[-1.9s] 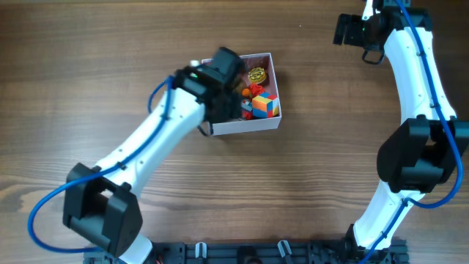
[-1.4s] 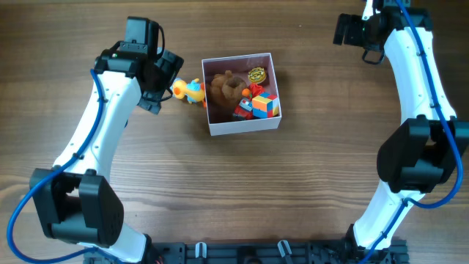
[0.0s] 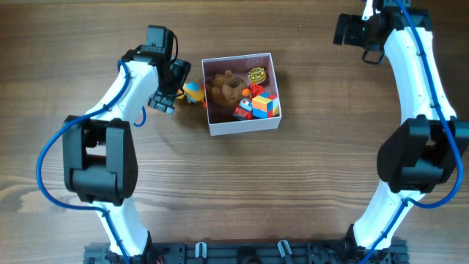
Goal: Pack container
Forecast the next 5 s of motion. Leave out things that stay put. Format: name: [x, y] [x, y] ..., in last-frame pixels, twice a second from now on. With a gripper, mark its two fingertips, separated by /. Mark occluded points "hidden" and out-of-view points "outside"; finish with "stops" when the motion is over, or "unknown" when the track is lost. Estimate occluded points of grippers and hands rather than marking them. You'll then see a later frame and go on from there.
yellow and blue toy duck: [188, 91] [189, 92] [187, 99] [224, 71] [251, 70] stops
robot's left gripper: [171, 106]/[184, 76] [174, 107]/[183, 87] [177, 103]/[179, 100] [189, 58]/[195, 52] [232, 71]/[262, 52] [186, 78]/[220, 56] [133, 147]/[164, 132] [155, 168]/[184, 152] [141, 144]/[176, 138] [140, 133]/[176, 147] [129, 130]/[165, 138]

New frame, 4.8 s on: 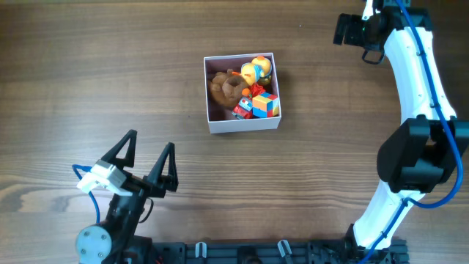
robot's left gripper: [132, 130]/[169, 142] [125, 128]/[164, 136] [132, 140]/[169, 142] stops
robot's right gripper: [338, 33]/[374, 38] [338, 33]/[374, 38] [338, 33]/[374, 38] [338, 33]/[374, 38] [338, 33]/[374, 38] [338, 32]/[375, 38] outside/[427, 1] [382, 87]/[435, 95] [395, 107]/[449, 111] [354, 128]/[394, 130] [338, 135]/[382, 128]

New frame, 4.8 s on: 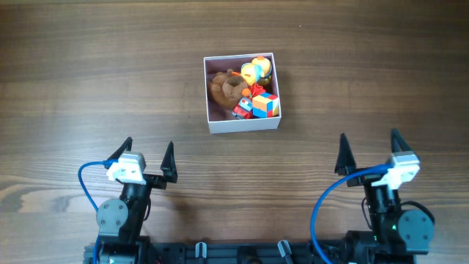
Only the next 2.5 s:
robot's right gripper: [343, 134]/[389, 129] [340, 132]/[380, 131] [339, 133]/[376, 134] stops

